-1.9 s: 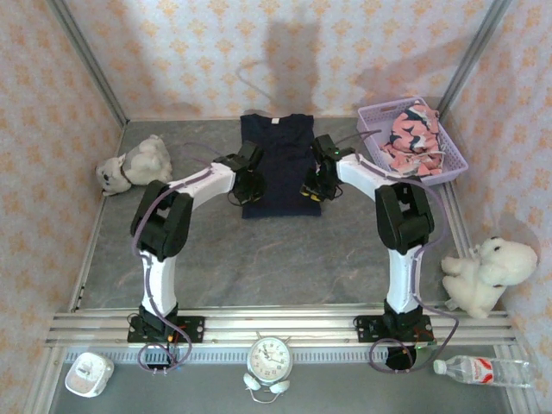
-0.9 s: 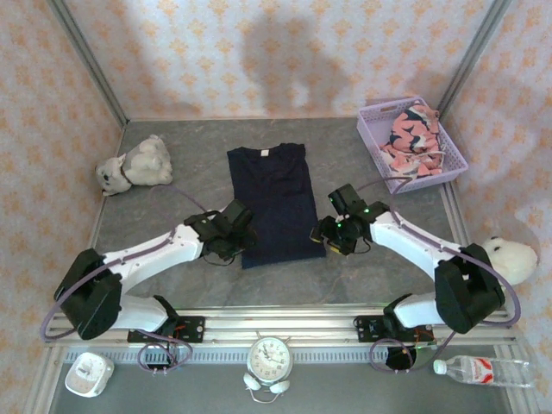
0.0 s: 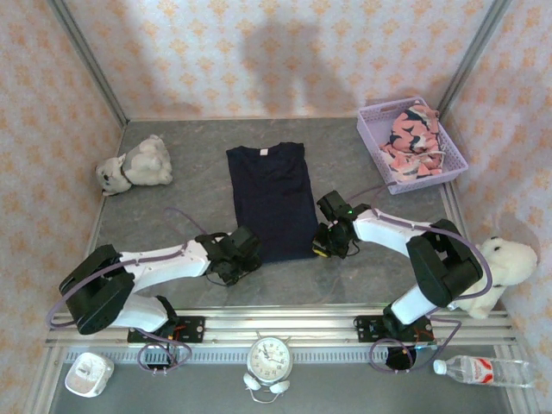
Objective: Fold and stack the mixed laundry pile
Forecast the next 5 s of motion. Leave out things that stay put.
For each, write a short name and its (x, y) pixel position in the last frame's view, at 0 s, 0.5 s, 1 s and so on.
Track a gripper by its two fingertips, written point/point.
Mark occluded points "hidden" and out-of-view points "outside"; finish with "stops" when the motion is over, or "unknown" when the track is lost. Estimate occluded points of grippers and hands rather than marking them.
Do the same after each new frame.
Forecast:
navy blue shirt: (275, 204) (274, 204) (274, 211) (275, 208) (275, 196) (274, 184) (273, 190) (271, 200) (269, 205) stops
robot's left gripper: (239, 275)/(254, 265) (242, 265)/(254, 257) (246, 264)/(247, 264) (237, 244)/(237, 244) (239, 175)/(239, 175) (231, 163)/(254, 148) (247, 185)/(257, 178) (241, 196)/(251, 190) (234, 170)/(252, 160) (248, 215)/(262, 206) (238, 209)/(262, 197)
robot's right gripper: (319, 251)/(319, 251) (319, 251)/(319, 251) (315, 257)/(315, 257) (315, 244)/(315, 244) (305, 178)/(305, 178) (304, 140)/(317, 152) (287, 175)/(298, 182) (286, 200)/(298, 207) (265, 201)/(279, 208) (287, 191)/(294, 195) (296, 183)/(312, 192)

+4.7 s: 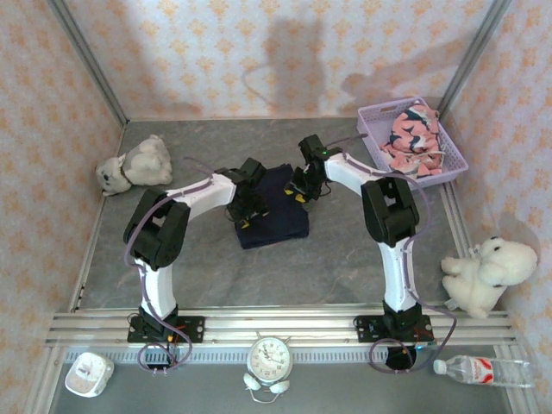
navy blue shirt: (268, 206) (269, 205) (256, 196) (209, 169) (198, 160) stops
pink patterned shorts: (414, 143) (414, 143) (414, 143) (414, 143) (405, 146) (367, 158) (329, 170) (307, 177) (309, 176) (311, 174) (310, 183)
robot's left gripper: (246, 223)/(261, 214) (252, 206)/(277, 192) (248, 209)/(272, 198) (196, 179)/(217, 168) (194, 168)/(216, 152) (208, 128)/(230, 110) (214, 127)/(235, 108) (228, 149)/(250, 133) (275, 178)/(284, 177) (248, 184)/(248, 184) (240, 149)/(258, 145)
robot's right gripper: (290, 193)/(297, 198) (307, 162)/(333, 175) (346, 137)/(372, 154) (395, 130)/(417, 148) (396, 161)/(405, 170) (413, 110)/(413, 110) (335, 71)/(336, 72) (305, 146)/(327, 159) (329, 163)/(348, 176) (341, 165)/(342, 165) (336, 167)/(337, 168)

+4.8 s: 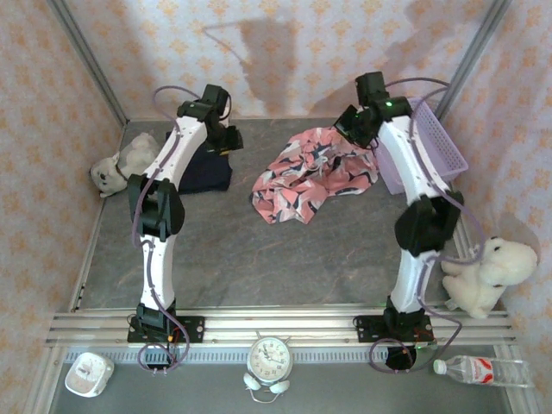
pink patterned shorts: (312, 173) (308, 189) (307, 191) (308, 180) (309, 152) (311, 125) (311, 116) (308, 138) (306, 160) (308, 182) (310, 191)
robot's left gripper: (228, 150)/(238, 148) (264, 176)/(284, 172) (266, 193)/(284, 185) (278, 170)/(296, 162) (275, 196)/(277, 195) (259, 81)/(259, 81) (247, 185)/(269, 177) (260, 216)/(278, 211) (254, 221)/(273, 218) (276, 251)/(297, 250) (248, 190)/(270, 184)
robot's right gripper: (342, 135)/(342, 135) (338, 196)/(352, 207) (332, 213)/(348, 225) (343, 211)/(343, 211) (342, 205)/(343, 205) (351, 86)/(352, 86) (346, 178)/(364, 196) (342, 206)/(355, 218) (341, 218)/(354, 226) (361, 225)/(377, 234) (355, 222)/(372, 235)

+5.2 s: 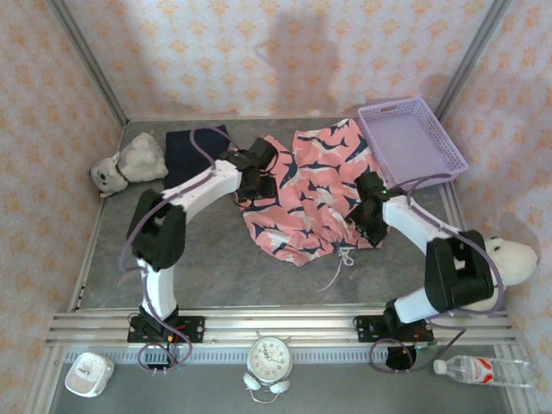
pink patterned shorts: (310, 191) (298, 192) (290, 194) (288, 194) (291, 197) (295, 203) (297, 206) (299, 208) (300, 204) (299, 192) (299, 184)
robot's left gripper: (250, 196)/(270, 193) (255, 243)/(274, 237) (249, 216)/(272, 206) (246, 183)/(265, 177) (243, 197)/(261, 189) (229, 197)/(251, 189) (210, 264)/(223, 259) (227, 268)/(240, 263) (234, 270)/(237, 269) (230, 235)/(230, 235) (253, 135)/(253, 135)
robot's right gripper: (354, 224)/(369, 239) (350, 198)/(367, 209) (346, 169)/(366, 179) (328, 228)/(336, 233) (350, 246)/(356, 249) (353, 234)/(373, 247) (355, 257)/(372, 271) (358, 260)/(371, 270) (363, 264)/(368, 268) (354, 260)/(354, 260) (355, 212)/(355, 212)

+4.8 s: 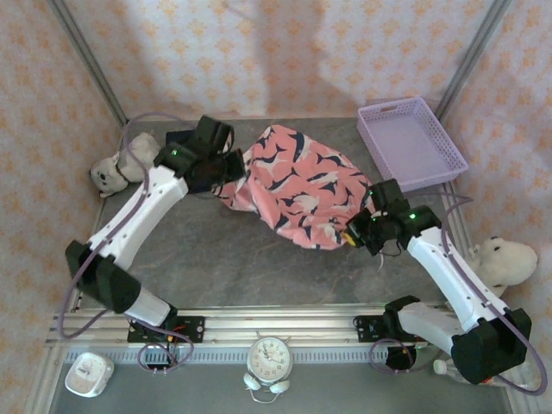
pink patterned shorts: (298, 185) (299, 182) (300, 178) (299, 182) (294, 213) (303, 229) (303, 229) (297, 225) (289, 221) stops
robot's left gripper: (240, 172)/(240, 172) (272, 117)/(288, 110) (241, 137)/(270, 126) (218, 207)/(245, 193) (216, 196)/(241, 182) (244, 203)/(267, 196) (255, 198)/(272, 195) (228, 176)/(228, 176) (211, 187)/(233, 187) (221, 197)/(241, 191) (265, 207)/(265, 207)
robot's right gripper: (347, 236)/(347, 236) (380, 173)/(383, 191) (340, 160)/(354, 175) (310, 191)/(328, 197) (317, 247)/(337, 243) (327, 209)/(353, 213) (357, 221)/(379, 234) (365, 227)/(385, 242) (362, 213)/(385, 230) (352, 220)/(378, 236) (360, 230)/(361, 230)

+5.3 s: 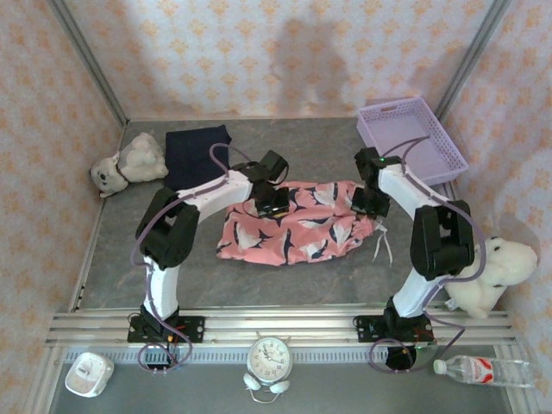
pink patterned shorts: (295, 222) (309, 217) (317, 218) (314, 219) (302, 222) (296, 224) (294, 224) (294, 226) (294, 212) (301, 214) (309, 213)
robot's left gripper: (284, 212)/(284, 212) (324, 223)/(324, 223) (299, 204)/(299, 204) (259, 248)/(259, 248) (259, 248)/(259, 248) (239, 237)/(242, 237) (270, 203)/(280, 200) (252, 235)/(262, 234) (265, 181)/(278, 181) (279, 205)/(291, 204) (261, 248)/(270, 250)
robot's right gripper: (366, 216)/(367, 217) (375, 196)/(377, 197) (377, 195)/(379, 195) (363, 194)/(365, 194) (298, 199)/(304, 201) (303, 178)/(328, 194) (312, 195)/(322, 200) (327, 209)/(337, 214) (317, 232)/(328, 239) (317, 200)/(325, 204) (335, 204)/(342, 210)

